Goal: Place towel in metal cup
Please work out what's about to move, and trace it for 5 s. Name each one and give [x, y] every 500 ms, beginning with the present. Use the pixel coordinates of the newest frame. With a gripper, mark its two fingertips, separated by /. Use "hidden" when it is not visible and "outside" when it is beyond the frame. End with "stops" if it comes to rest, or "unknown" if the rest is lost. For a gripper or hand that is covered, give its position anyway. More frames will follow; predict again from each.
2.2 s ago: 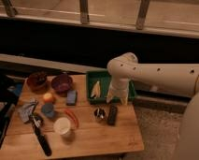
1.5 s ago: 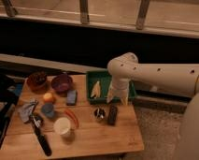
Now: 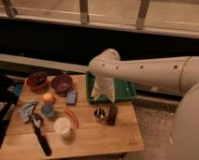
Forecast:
robot's right gripper: [98, 99]/[117, 101] [72, 98]/[91, 96] [58, 100]/[78, 96] [58, 100]/[77, 96] [41, 100]/[60, 95] [26, 102]/[45, 94] [25, 103]/[44, 95] [15, 108]/[33, 100] [20, 111]/[37, 102] [22, 112]/[39, 103] [20, 115]/[37, 106]

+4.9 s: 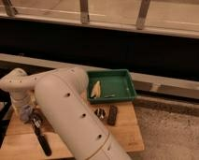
grey-blue towel: [27, 111] [27, 112] [28, 111] [30, 101] [39, 94] [58, 93] [72, 92] [77, 95] [86, 99] [99, 106] [105, 111]
robot's right gripper: [19, 114]/[36, 105] [22, 115]/[33, 108] [27, 111]/[28, 111] [25, 102]/[27, 101] [38, 89]/[40, 89] [61, 87]/[62, 87] [71, 89]/[73, 89] [72, 89]/[74, 89] [91, 94]/[93, 94] [106, 102]/[107, 102] [103, 105]/[105, 105]

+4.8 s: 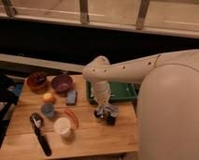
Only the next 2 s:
grey-blue towel: [107, 111] [103, 111] [102, 113] stops
robot's right gripper: [106, 105]/[108, 105] [101, 106]/[102, 106] [95, 111]/[104, 113] [91, 110]/[107, 113] [91, 110]/[107, 113]

